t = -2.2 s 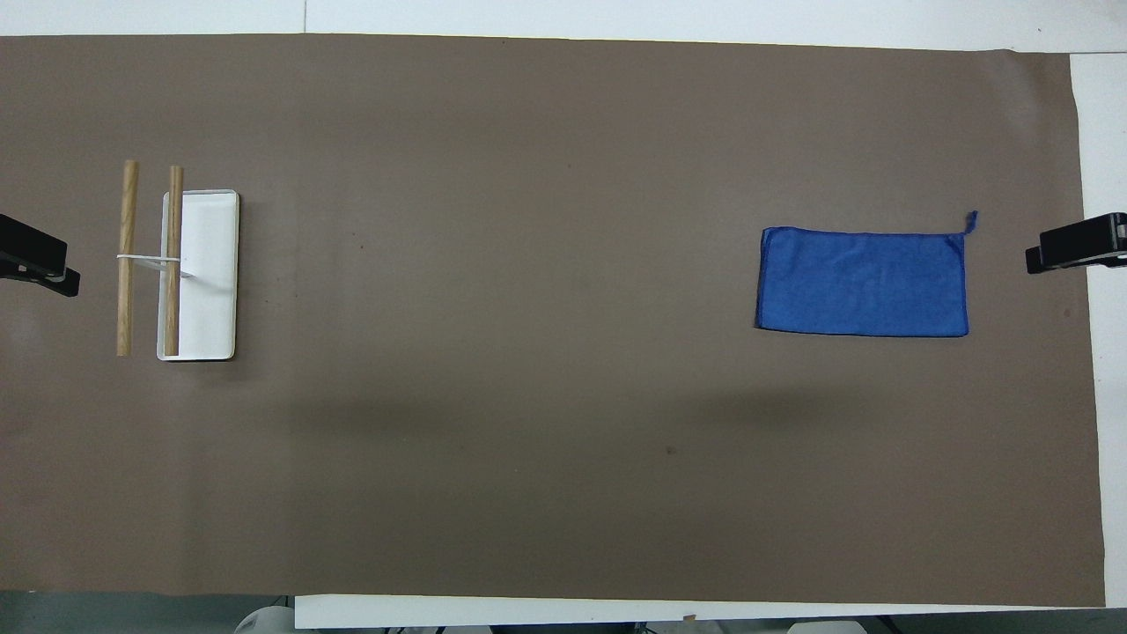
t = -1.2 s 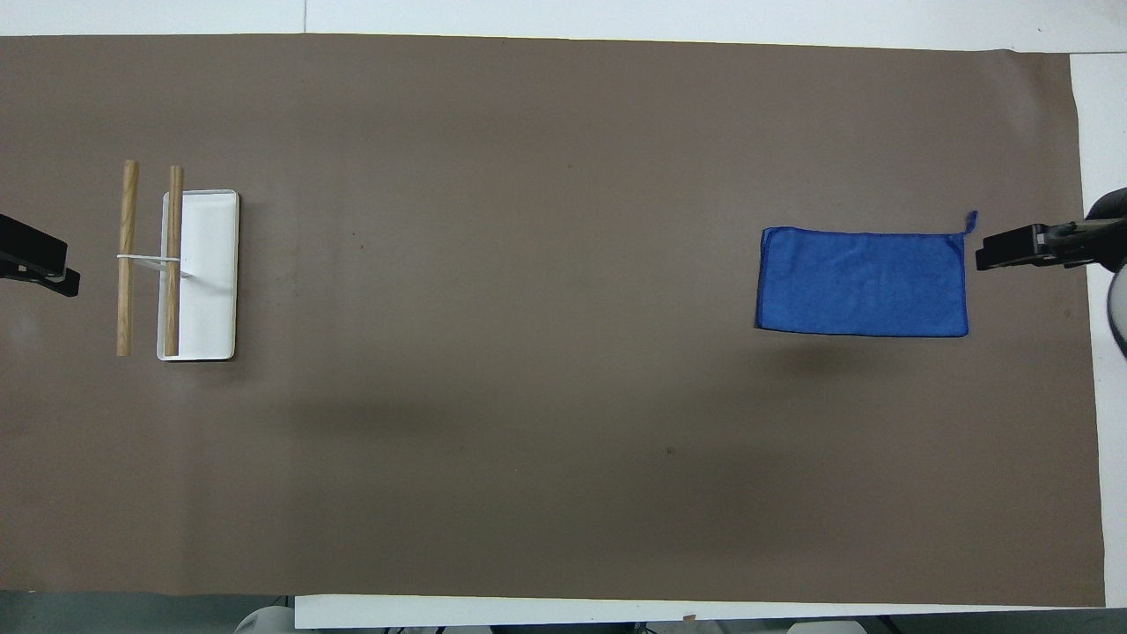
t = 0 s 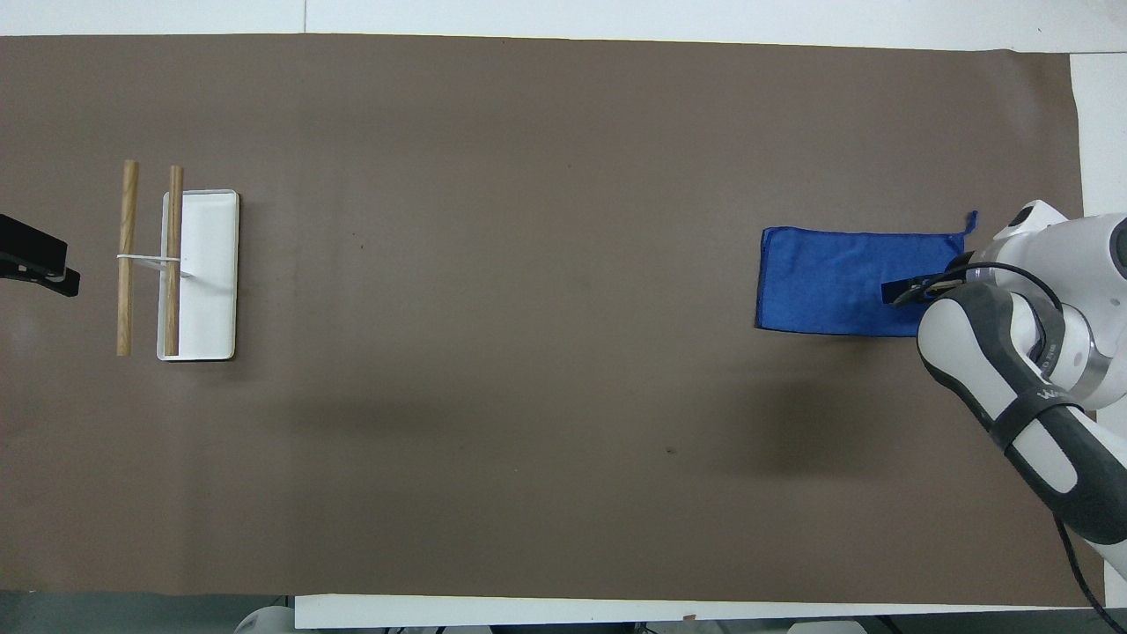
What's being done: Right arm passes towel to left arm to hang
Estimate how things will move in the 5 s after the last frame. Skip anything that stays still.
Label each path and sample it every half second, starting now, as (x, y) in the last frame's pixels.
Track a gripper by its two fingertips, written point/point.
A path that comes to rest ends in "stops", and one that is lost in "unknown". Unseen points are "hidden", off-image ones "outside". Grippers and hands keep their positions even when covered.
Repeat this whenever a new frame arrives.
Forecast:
blue towel: (863, 282) (863, 282) (864, 282) (857, 282) (820, 284) (704, 300) (523, 322) (369, 321) (294, 313) stops
robot's left gripper: (66, 286)/outside (66, 286)/outside (66, 286)/outside (66, 286)/outside (80, 263)/outside (161, 228)/(113, 307) (202, 239)/(192, 329) (244, 286)/(241, 371) (262, 298)/(260, 381) (271, 307)/(269, 374) (285, 337)/(285, 346)
robot's right gripper: (946, 289)/(885, 295) (932, 292)/(884, 298) (919, 292)/(888, 296) (902, 291)/(900, 291) (872, 283)/(870, 282) (746, 283)/(743, 282) (535, 301)/(533, 299) (353, 287)/(351, 283) (313, 278)/(311, 274) stops

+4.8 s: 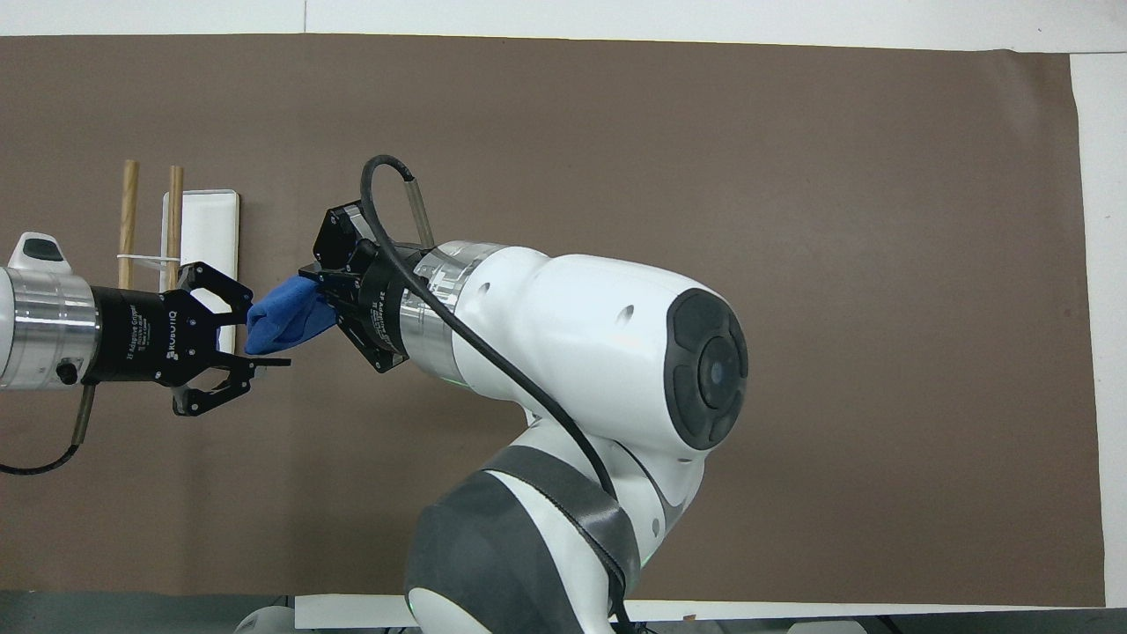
blue towel: (296, 312) (294, 312) (300, 322) (285, 301) (289, 273) (224, 265) (201, 274) (157, 248) (136, 238) stops
robot's left gripper: (282, 324)/(281, 361) (279, 330)/(279, 332) (272, 317)/(272, 319) (232, 268)/(232, 269) (200, 264)/(200, 265) (160, 231)/(158, 232) (134, 229)/(132, 231) (57, 197)/(56, 199) (18, 177)/(16, 179) outside outside
robot's right gripper: (312, 277)/(311, 274) (312, 277)/(311, 273) (319, 294)/(306, 256) (357, 313)/(304, 227) (511, 256)/(441, 216) (768, 263)/(698, 251) (957, 263)/(875, 256) (1036, 261)/(941, 259) (1039, 261)/(944, 259) (1050, 261)/(954, 258) (1055, 262)/(959, 258)

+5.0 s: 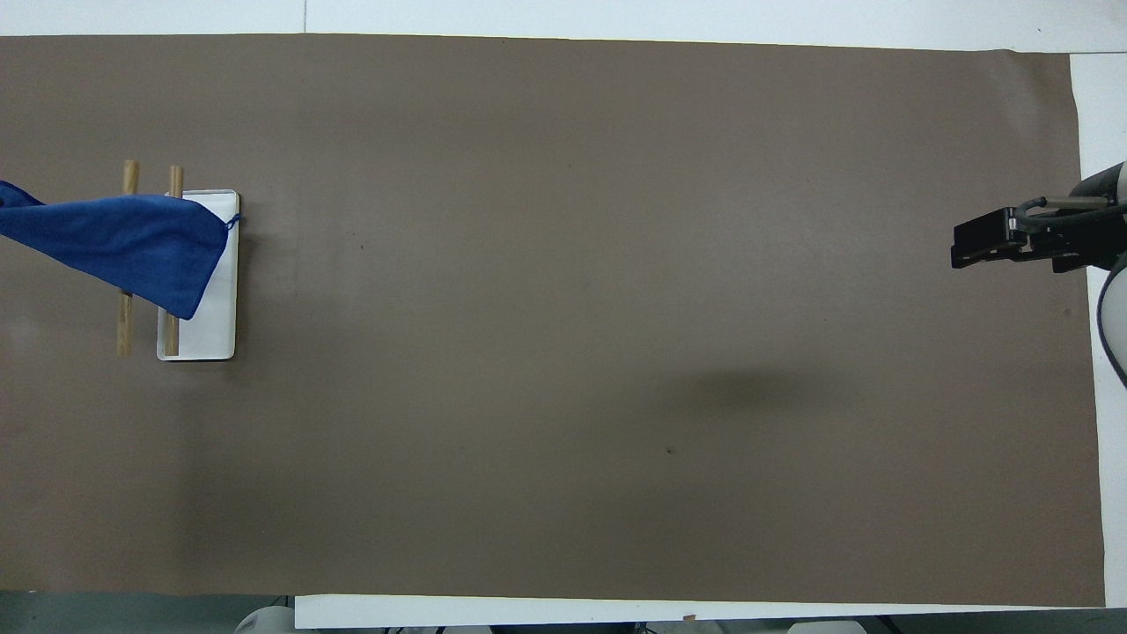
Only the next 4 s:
blue towel: (134, 243) (121, 234) (120, 227) (142, 234) (154, 232) stops
robot's left gripper: outside outside outside (5, 201)/outside (5, 212)/outside outside outside (81, 293)/outside unknown

